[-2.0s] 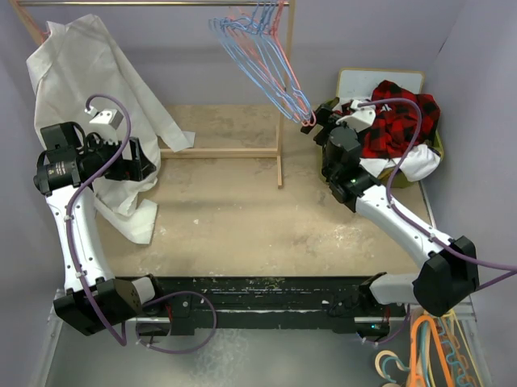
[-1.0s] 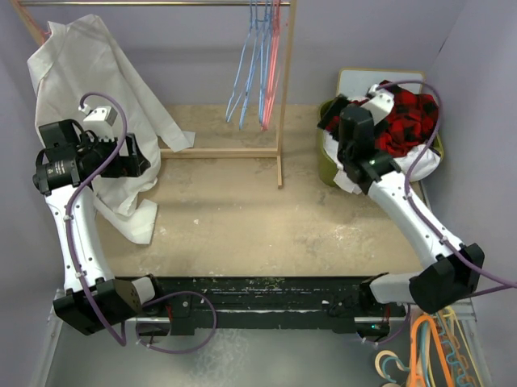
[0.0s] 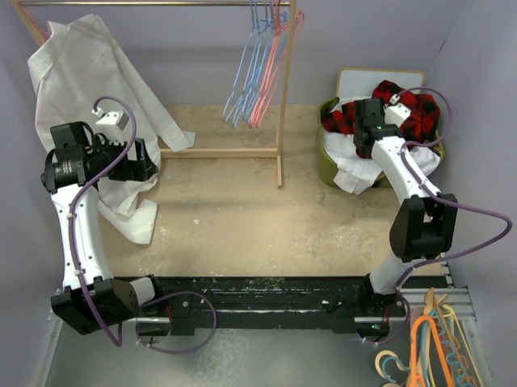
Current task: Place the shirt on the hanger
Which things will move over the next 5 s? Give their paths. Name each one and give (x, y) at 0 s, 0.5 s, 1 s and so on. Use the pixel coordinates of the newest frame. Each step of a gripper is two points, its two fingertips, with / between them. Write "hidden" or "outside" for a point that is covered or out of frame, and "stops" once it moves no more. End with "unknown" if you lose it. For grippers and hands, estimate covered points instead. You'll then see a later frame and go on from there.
red and black plaid shirt: (388, 119) (383, 114) (360, 126) (324, 164) (248, 207) (238, 212) (238, 211) (238, 211) (237, 213) (236, 215) (231, 219)
robot's left gripper: (130, 165)/(157, 168) (136, 165)/(162, 170) (153, 165)/(172, 179) (160, 173)/(178, 194) (149, 170)/(172, 195) (157, 182)/(175, 201) (167, 171)/(186, 185) (218, 156)/(230, 172) (218, 181)/(218, 181) (179, 203)/(179, 203) (161, 200)/(161, 200)
robot's right gripper: (368, 145)/(373, 149) (370, 119)/(370, 119) (345, 101)/(345, 101) (252, 186)/(252, 186) (209, 183)/(209, 183) (211, 182)/(224, 169) (261, 196)/(277, 186) (263, 193)/(280, 183) (261, 200)/(276, 189) (250, 192)/(267, 181) (243, 210)/(243, 210)

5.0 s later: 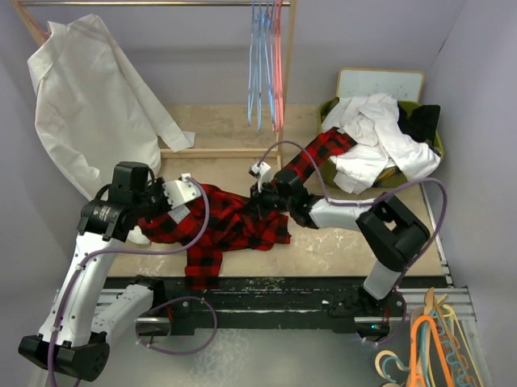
red and black plaid shirt: (231, 219) (231, 227) (233, 231) (232, 230) (230, 220) (231, 207) (234, 202) (234, 202) (240, 203) stops
robot's left gripper: (161, 200)/(162, 200) (167, 201)/(167, 201) (168, 229)/(168, 229) (167, 222)/(167, 222) (174, 175)/(174, 175) (187, 132)/(187, 132) (198, 137)/(198, 137) (203, 140)/(203, 140) (212, 148)/(212, 148) (218, 147)/(218, 147) (218, 143)/(218, 143)
robot's right gripper: (243, 209)/(243, 209) (249, 253)/(262, 238) (240, 225)/(256, 211) (234, 222)/(242, 213) (238, 212)/(238, 212) (240, 173)/(240, 173) (220, 190)/(220, 190) (229, 190)/(249, 195) (266, 183)/(289, 163) (259, 172)/(268, 145) (254, 175)/(254, 171)

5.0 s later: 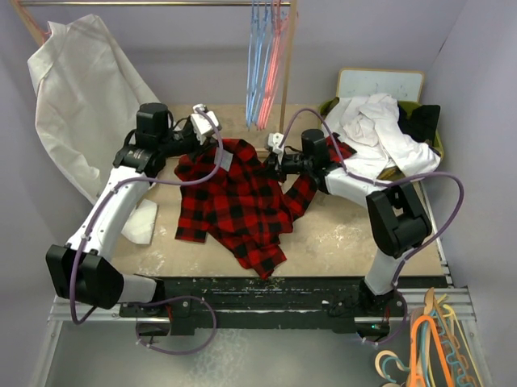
red and black plaid shirt: (242, 202) (250, 200) (261, 192) (261, 192) (262, 189) (261, 189) (251, 193) (242, 202) (238, 218) (231, 208) (230, 209)
robot's left gripper: (219, 142)/(219, 142) (202, 120)/(222, 140) (227, 192)/(229, 225) (276, 211)/(278, 242) (287, 204)/(293, 231) (272, 210)/(272, 210) (208, 181)/(208, 181) (177, 120)/(177, 120) (198, 191)/(198, 191) (193, 158)/(193, 159) (186, 153)/(207, 162)
robot's right gripper: (253, 174)/(254, 173) (263, 154)/(263, 154) (271, 135)/(271, 135) (272, 139)/(272, 139) (281, 137)/(281, 137) (286, 145)/(286, 145) (284, 149)/(284, 149) (297, 107)/(297, 107) (276, 192)/(276, 192) (266, 164)/(271, 169) (284, 154)/(305, 159)

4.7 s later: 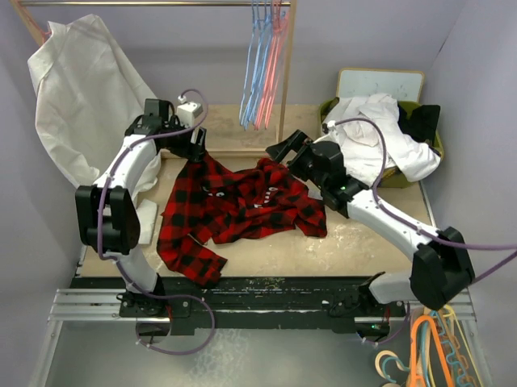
pink wire hanger: (278, 65) (278, 65) (278, 65) (278, 65) (278, 65) (278, 65) (279, 65) (281, 65) (289, 61) (303, 96) (308, 151)
robot's left gripper: (188, 149)/(207, 157) (153, 136)/(179, 144) (186, 163)/(208, 180) (163, 161)/(194, 169) (157, 164)/(187, 169) (156, 164)/(186, 169) (156, 165)/(186, 169) (156, 165)/(186, 169) (156, 164)/(187, 169) (181, 175)/(208, 186) (184, 165)/(206, 172)
robot's right gripper: (268, 149)/(286, 161) (295, 159)/(320, 162) (291, 135)/(319, 130) (285, 87)/(302, 88) (276, 92)/(290, 94) (268, 94)/(281, 95) (271, 89)/(284, 90) (279, 90)/(279, 90) (287, 82)/(287, 82) (305, 120)/(305, 120) (326, 188)/(326, 188)

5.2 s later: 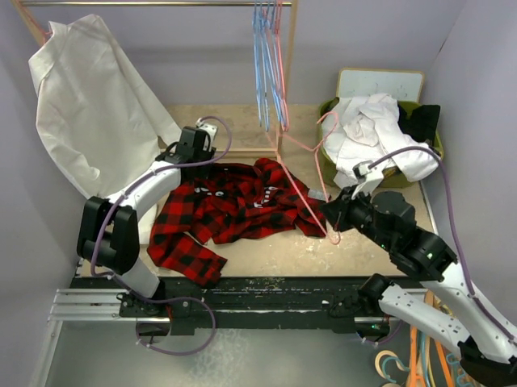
red and black plaid shirt: (229, 210) (229, 210) (226, 208) (224, 207) (220, 206) (215, 207) stops
pink wire hanger: (308, 172) (271, 193) (251, 181) (238, 178) (223, 172) (209, 169) (206, 175) (204, 174) (203, 172) (200, 172) (199, 175)
robot's left gripper: (191, 167)/(203, 171) (199, 164)/(199, 164) (200, 154)/(200, 154) (198, 152)/(198, 152) (199, 152)/(199, 152) (192, 155)/(213, 166) (168, 131)/(184, 155) (180, 145)/(184, 164) (184, 155)/(184, 169) (194, 161)/(193, 166) (196, 168)/(196, 169)
robot's right gripper: (318, 206)/(318, 206) (290, 223)/(290, 223) (268, 210)/(268, 210) (258, 200)/(258, 200) (240, 192)/(240, 192) (227, 188)/(227, 188) (225, 197)/(225, 197) (224, 194)/(224, 194) stops

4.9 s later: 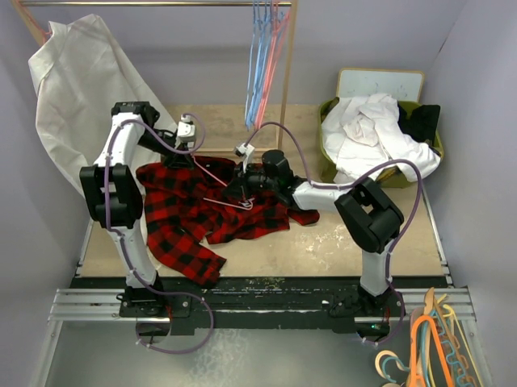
red and black plaid shirt: (212, 208) (207, 209) (204, 208) (202, 208) (201, 209) (204, 207) (206, 201) (205, 203) (207, 213) stops
pink wire hanger: (200, 175) (196, 173) (196, 171) (196, 172) (193, 171) (196, 169) (200, 157) (205, 162) (211, 183) (213, 190) (218, 188)
robot's left gripper: (197, 167)/(197, 168) (189, 164)/(190, 165) (187, 162)/(188, 163) (188, 161)/(188, 162) (185, 165)/(185, 166) (185, 157)/(185, 159) (195, 148)/(195, 149) (204, 151)/(204, 152) (209, 172)/(209, 173) (212, 180)/(212, 181) (220, 180)/(220, 181)
robot's right gripper: (222, 192)/(222, 192) (242, 189)/(256, 173) (256, 196)/(269, 183) (247, 196)/(251, 190) (256, 188)/(256, 188) (259, 183)/(259, 183) (230, 182)/(230, 182) (246, 222)/(255, 195) (262, 214)/(271, 181) (257, 207)/(259, 191) (253, 202)/(254, 195)

